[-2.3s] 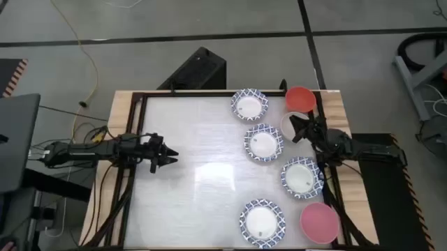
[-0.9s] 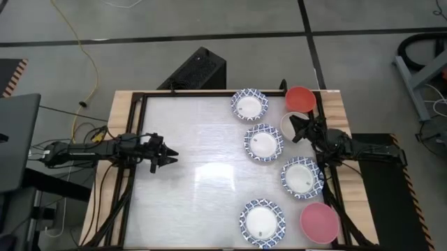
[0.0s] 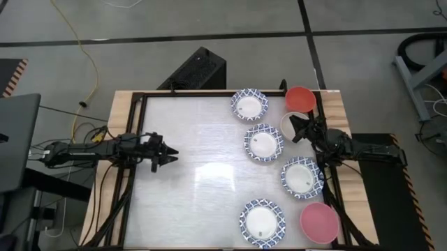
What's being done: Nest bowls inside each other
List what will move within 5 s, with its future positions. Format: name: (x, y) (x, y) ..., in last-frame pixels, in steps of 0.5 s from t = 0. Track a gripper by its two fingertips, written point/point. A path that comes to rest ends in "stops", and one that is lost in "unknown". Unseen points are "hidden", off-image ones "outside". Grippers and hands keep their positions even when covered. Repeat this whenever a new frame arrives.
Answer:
robot's left gripper: (179, 153)/(178, 158) (178, 148)/(179, 152) (178, 144)/(179, 147) (176, 136)/(178, 138) (175, 131)/(176, 133) (173, 127)/(172, 129) (165, 116)/(164, 119) (170, 107)/(171, 112) (187, 117)/(188, 123) (193, 122)/(195, 128) (194, 123)/(195, 129)
robot's right gripper: (289, 117)/(292, 115) (289, 117)/(292, 115) (289, 117)/(292, 115) (288, 117)/(291, 115) (287, 118)/(289, 117) (297, 112)/(297, 109) (309, 103)/(311, 100) (300, 110)/(302, 106) (288, 136)/(290, 133) (300, 151)/(303, 147) (293, 161)/(295, 150)

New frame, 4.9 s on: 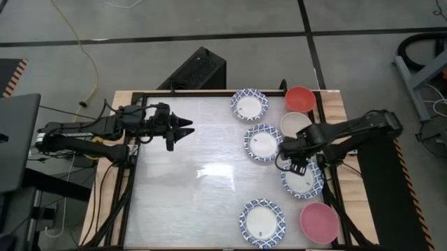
blue patterned paper plate: (302, 178) (302, 178) (302, 178) (301, 178) (300, 179) (299, 179) (293, 183) (286, 186) (280, 193) (278, 202) (273, 210)
robot's right gripper: (297, 160)/(300, 150) (290, 158)/(290, 148) (295, 163)/(294, 154) (290, 165)/(288, 155) (294, 166)/(292, 159) (294, 165)/(294, 164) (290, 164)/(290, 164) (288, 172)/(288, 172) (280, 178)/(280, 177) (278, 187)/(278, 187) (264, 195)/(264, 195)

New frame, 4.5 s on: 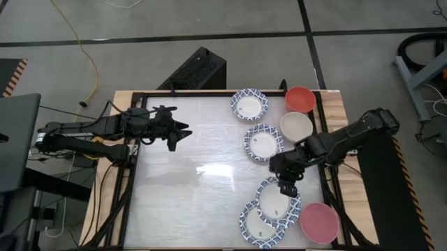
blue patterned paper plate: (278, 202) (273, 210) (267, 218) (264, 223) stops
robot's left gripper: (190, 126)/(193, 131) (189, 126)/(192, 132) (188, 123)/(192, 128) (188, 123)/(192, 128) (188, 123)/(192, 128) (188, 123)/(192, 128) (188, 124)/(192, 129) (188, 123)/(192, 129) (188, 124)/(192, 129) (193, 132)/(195, 137) (219, 166)/(219, 166)
robot's right gripper: (278, 187)/(278, 187) (264, 195)/(264, 195) (267, 202)/(267, 202) (265, 205)/(265, 205) (266, 206)/(266, 206) (265, 205)/(265, 203) (266, 208)/(266, 202) (264, 208)/(263, 200) (262, 208)/(260, 201) (264, 211)/(264, 210) (273, 213)/(273, 213)

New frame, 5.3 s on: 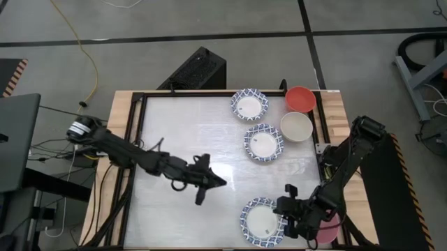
robot's left gripper: (227, 184)/(227, 184) (236, 209)/(236, 209) (243, 215)/(243, 215) (243, 217)/(243, 217) (244, 213)/(244, 213) (245, 212)/(245, 212) (245, 212)/(245, 212) (248, 201)/(248, 201) (251, 172)/(251, 172) (245, 154)/(245, 154) (238, 139)/(239, 142)
robot's right gripper: (274, 213)/(274, 213) (279, 213)/(279, 212) (284, 213)/(284, 213) (285, 214)/(285, 213) (284, 214)/(284, 214) (281, 218)/(281, 218) (282, 220)/(282, 220) (280, 203)/(280, 202) (287, 162)/(289, 161) (285, 155)/(292, 154) (281, 148)/(291, 147)

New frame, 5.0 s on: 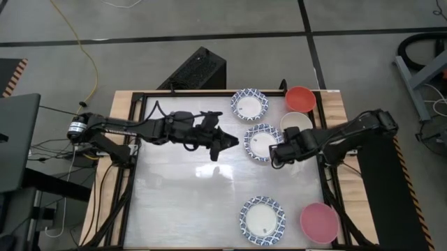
blue patterned paper plate: (263, 142) (263, 142) (263, 142) (263, 142) (264, 143) (263, 146) (261, 146) (253, 151) (254, 162) (255, 173) (257, 182)
robot's left gripper: (238, 139)/(239, 142) (237, 137)/(237, 141) (236, 130)/(237, 133) (236, 129)/(237, 132) (236, 131)/(237, 134) (236, 131)/(237, 134) (236, 133)/(236, 136) (236, 131)/(237, 134) (237, 131)/(238, 134) (239, 136)/(240, 139) (239, 142)/(240, 145)
robot's right gripper: (281, 148)/(291, 147) (278, 145)/(286, 145) (279, 149)/(286, 150) (277, 148)/(285, 149) (273, 149)/(281, 150) (275, 150)/(278, 151) (273, 152)/(274, 152) (266, 151)/(266, 151) (265, 162)/(266, 162) (269, 171)/(269, 171) (270, 178)/(271, 177)

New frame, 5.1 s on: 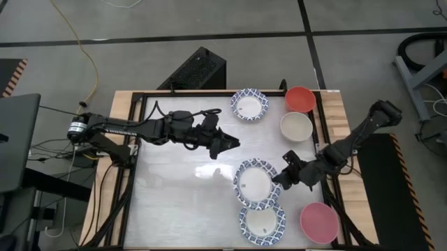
blue patterned paper plate: (257, 184) (264, 197) (266, 206) (267, 212) (266, 214) (266, 216) (265, 217) (266, 221) stops
robot's left gripper: (239, 141)/(240, 144) (240, 138)/(241, 142) (240, 135)/(241, 138) (239, 133)/(241, 136) stops
robot's right gripper: (272, 180)/(272, 180) (281, 193)/(281, 193) (280, 202)/(281, 202) (281, 207)/(282, 207) (278, 208)/(279, 208) (278, 208)/(278, 208) (278, 209)/(279, 208) (279, 211)/(279, 210) (276, 206)/(276, 205) (276, 210)/(276, 210) (276, 212)/(276, 211)

